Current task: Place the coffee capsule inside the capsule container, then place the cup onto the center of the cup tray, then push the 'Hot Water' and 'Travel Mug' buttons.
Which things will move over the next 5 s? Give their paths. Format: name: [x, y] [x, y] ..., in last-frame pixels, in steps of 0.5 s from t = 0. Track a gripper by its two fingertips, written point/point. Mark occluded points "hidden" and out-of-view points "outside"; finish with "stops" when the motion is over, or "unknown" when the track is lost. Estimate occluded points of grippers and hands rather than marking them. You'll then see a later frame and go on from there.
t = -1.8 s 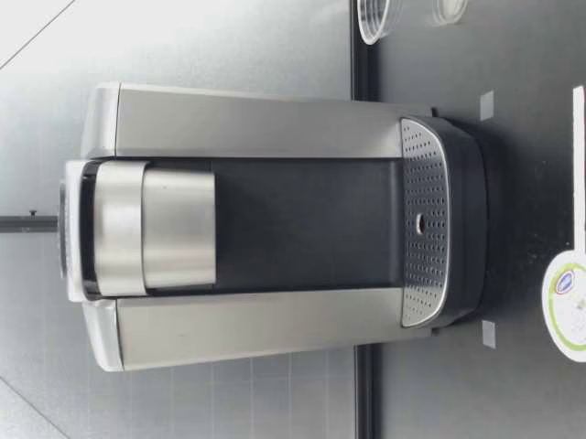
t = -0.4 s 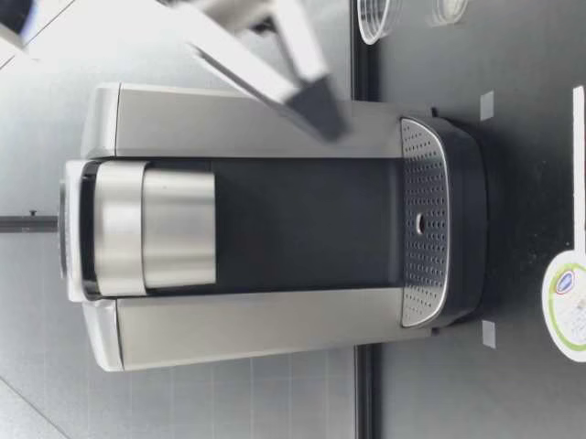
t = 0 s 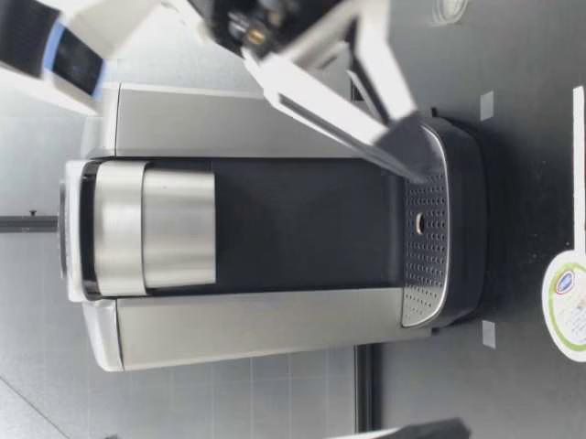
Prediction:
white coffee capsule: [584, 305] [584, 305] [584, 305] [584, 305] [584, 305] [566, 306] [548, 308] [520, 315] [495, 325] stops
silver coffee machine lid with handle: [103, 230] [103, 230] [103, 230] [103, 230] [103, 230] [103, 230] [103, 230] [103, 230] [102, 230] [90, 230] [65, 230]
left gripper: [465, 427]/[536, 437] [509, 379]/[580, 428] [531, 350]/[584, 391] [550, 321]/[584, 366] [570, 293]/[584, 340] [546, 292]/[579, 330] [523, 291]/[572, 319] [492, 296]/[548, 319] [467, 304]/[517, 327] stops
right gripper: [421, 183]/[436, 174] [509, 207]/[528, 191] [545, 227]/[565, 212] [556, 239]/[575, 224] [568, 251]/[584, 235] [449, 244]/[465, 233] [330, 237]/[346, 230] [215, 221]/[229, 218] [127, 201]/[137, 199] [64, 198]/[73, 195] [12, 192]/[18, 190]

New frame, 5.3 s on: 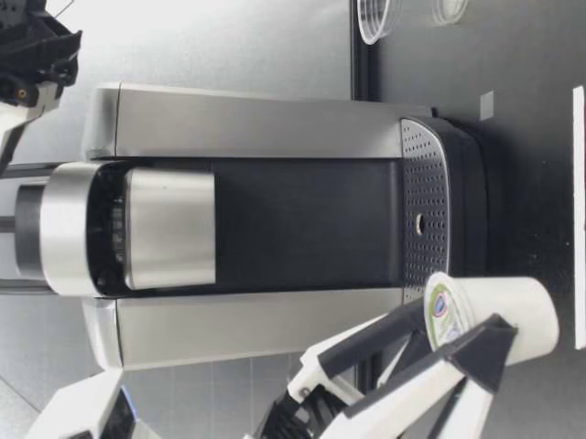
white coffee capsule: [491, 321] [467, 314] [322, 298] [108, 268] [23, 247] [33, 238] [63, 236] [80, 229] [82, 230] [94, 231] [112, 231]
silver coffee machine lid with handle: [53, 230] [33, 230] [26, 230] stops
left gripper: [462, 300]/[513, 324] [437, 293]/[485, 316] [291, 275]/[337, 313] [85, 254]/[122, 282] [3, 237]/[40, 252] [9, 224]/[53, 237] [41, 222]/[91, 232] [42, 224]/[103, 233] [38, 225]/[101, 233] [20, 231]/[70, 237] [8, 265]/[37, 269]
right gripper: [0, 185]/[0, 183] [0, 183]/[0, 181] [0, 170]/[4, 169] outside outside outside outside outside outside outside outside

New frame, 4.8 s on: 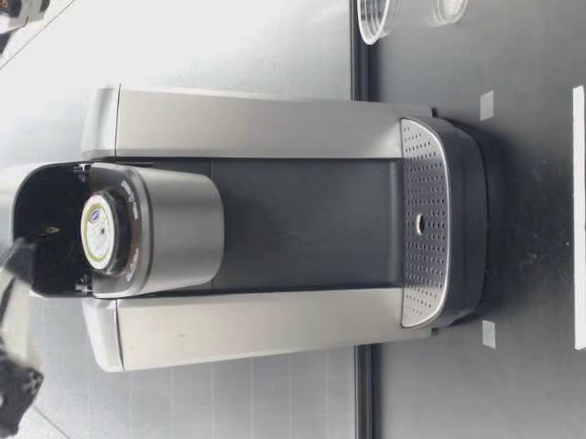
silver coffee machine lid with handle: [26, 230] [26, 230] [26, 230] [26, 230] [41, 230] [62, 230] [82, 230] [100, 230] stops
left gripper: [0, 238]/[29, 242] [21, 306]/[48, 308] [42, 375]/[66, 374] [79, 423]/[99, 423] [95, 427]/[114, 430] [94, 428]/[113, 431] [93, 428]/[113, 431] [107, 426]/[126, 431] [231, 395]/[247, 424] [251, 386]/[271, 412] [264, 380]/[285, 405]
right gripper: outside outside outside [12, 182]/[24, 178] [11, 180]/[23, 177] [5, 175]/[17, 172] [9, 170]/[22, 166] [42, 185]/[53, 184] [116, 154]/[128, 152] outside outside

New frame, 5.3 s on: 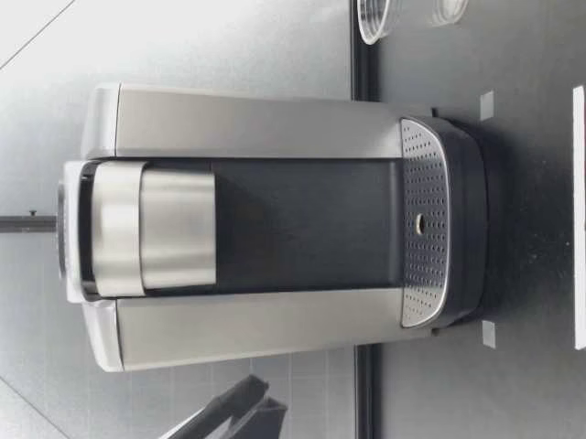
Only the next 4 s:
clear plastic cup: [410, 2] [410, 2] [410, 2] [410, 2] [409, 4] [403, 32] [388, 101] [373, 170] [364, 211]
left gripper: [264, 380]/[285, 405] [269, 382]/[290, 408] [273, 385]/[294, 411] [275, 387]/[298, 413] [277, 388]/[300, 414] stops

